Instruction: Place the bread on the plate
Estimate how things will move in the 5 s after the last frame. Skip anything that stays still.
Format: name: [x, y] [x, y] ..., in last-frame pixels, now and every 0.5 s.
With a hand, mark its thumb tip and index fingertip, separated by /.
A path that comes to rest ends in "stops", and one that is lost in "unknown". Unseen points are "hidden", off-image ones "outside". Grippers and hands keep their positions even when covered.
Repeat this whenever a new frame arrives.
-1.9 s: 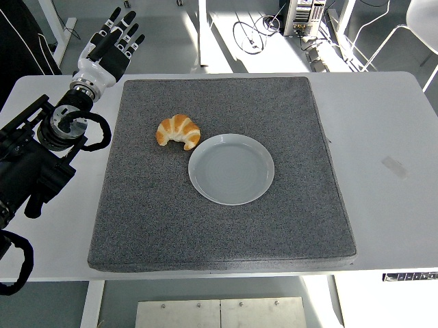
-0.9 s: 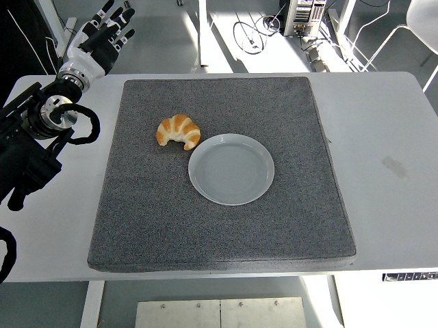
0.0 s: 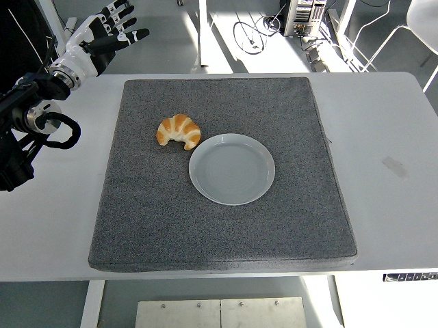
golden croissant: [179, 131] [179, 131] [179, 131] [179, 131] [179, 131] [179, 131] [176, 132] [174, 88] [204, 70] [221, 68] [238, 89]
black and white robot hand: [149, 31]/[126, 0] [165, 80]/[160, 24] [160, 118]/[175, 66] [158, 136]/[181, 88] [167, 148]/[192, 104] [170, 154]/[196, 113] [170, 144]/[190, 120] [170, 98]/[189, 77] [199, 82]/[219, 58] [215, 80]/[236, 56] [232, 100]/[255, 78]

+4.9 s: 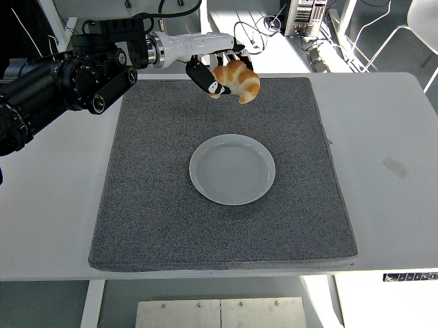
golden croissant: [235, 81] [248, 121] [238, 143] [234, 152] [231, 161] [230, 167] stops
black and white robot hand: [230, 92]/[253, 69] [241, 132]/[266, 112] [232, 152]/[255, 134] [229, 161]/[252, 143] [225, 170]/[250, 148] [225, 170]/[261, 128] [243, 125]/[275, 70] [243, 62]/[254, 10] [209, 21]/[188, 0] [173, 4]/[145, 0] [152, 14]/[130, 12]

